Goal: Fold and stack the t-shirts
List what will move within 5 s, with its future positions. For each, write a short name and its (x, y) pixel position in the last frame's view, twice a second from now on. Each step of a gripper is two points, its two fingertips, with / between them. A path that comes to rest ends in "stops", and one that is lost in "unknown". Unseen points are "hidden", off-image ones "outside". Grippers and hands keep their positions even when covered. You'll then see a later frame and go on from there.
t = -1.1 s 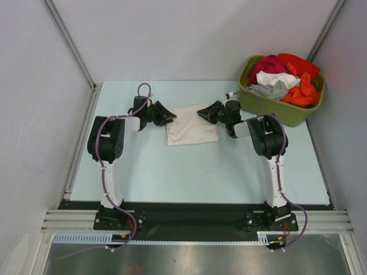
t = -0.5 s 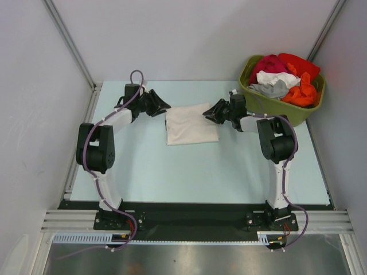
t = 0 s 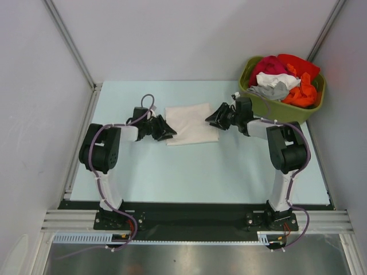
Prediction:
folded cream t-shirt: (191, 125) (191, 125) (191, 125) (191, 125) (185, 124) (162, 115) (136, 104) (125, 99) (123, 99) stops
robot's left gripper: (172, 136)/(176, 133) (158, 120)/(167, 115) (160, 120)/(169, 115) (166, 122)/(174, 118) (169, 123)/(169, 123) (140, 98)/(140, 98) (118, 95)/(118, 95) (106, 89)/(106, 89) (98, 89)/(105, 88) (108, 91)/(122, 87) (157, 153)/(167, 146)
robot's right gripper: (206, 120)/(210, 124) (205, 127)/(210, 131) (213, 142)/(218, 146) (216, 143)/(221, 147) (217, 144)/(222, 148) (219, 151)/(224, 155) (220, 156)/(226, 160) (220, 149)/(226, 155) (219, 146)/(226, 152) (220, 143)/(227, 148) (228, 151)/(237, 159)

